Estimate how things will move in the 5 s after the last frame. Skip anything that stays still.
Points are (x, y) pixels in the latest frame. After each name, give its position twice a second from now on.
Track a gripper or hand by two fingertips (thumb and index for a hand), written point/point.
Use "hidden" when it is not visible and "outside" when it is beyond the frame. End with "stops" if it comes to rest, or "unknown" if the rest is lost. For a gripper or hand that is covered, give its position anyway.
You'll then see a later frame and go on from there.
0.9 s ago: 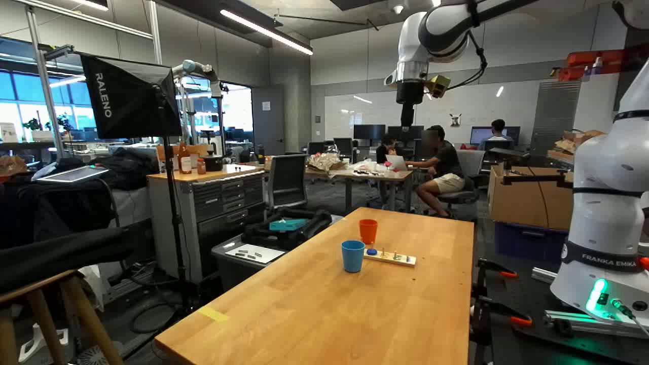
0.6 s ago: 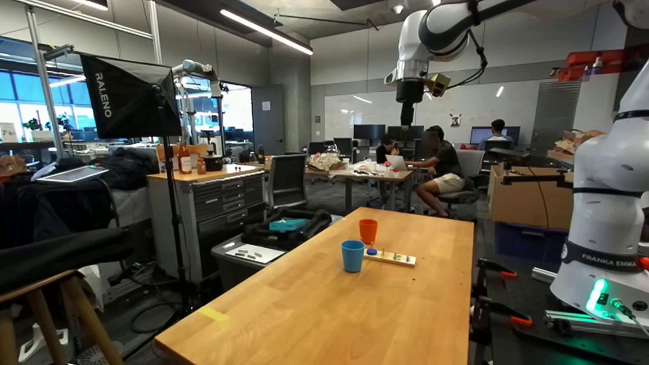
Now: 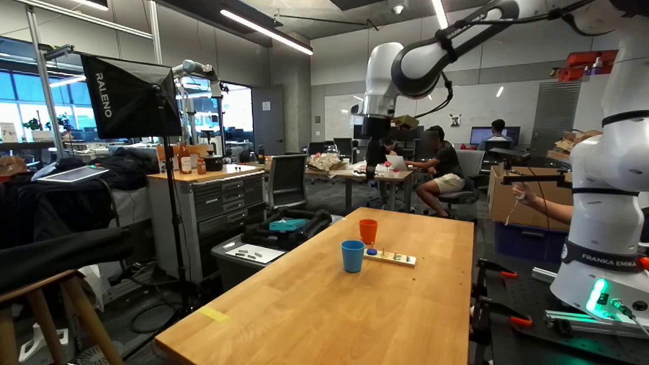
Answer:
blue plastic cup: (353, 255) (353, 255) (353, 255) (353, 255) (352, 254) (349, 250) (333, 216) (350, 198) (367, 200) (371, 209) (370, 216)
human hand with controller: (518, 186)/(513, 190) (510, 196)/(502, 200) (513, 206)/(504, 210) (514, 209)/(505, 213) (515, 205)/(506, 210) (519, 191)/(510, 195) (535, 189)/(527, 192) (544, 201)/(536, 204) (542, 211)/(533, 215) (536, 211)/(528, 215) (539, 201)/(531, 205)
gripper: (369, 175)/(370, 180) (349, 221)/(350, 231) (349, 238)/(350, 251) (353, 245)/(355, 257) (354, 253)/(355, 259) (353, 251)/(353, 251) (331, 216)/(331, 217) (348, 192)/(348, 193) (367, 199)/(367, 200) (370, 208)/(370, 208) (369, 207)/(367, 211)

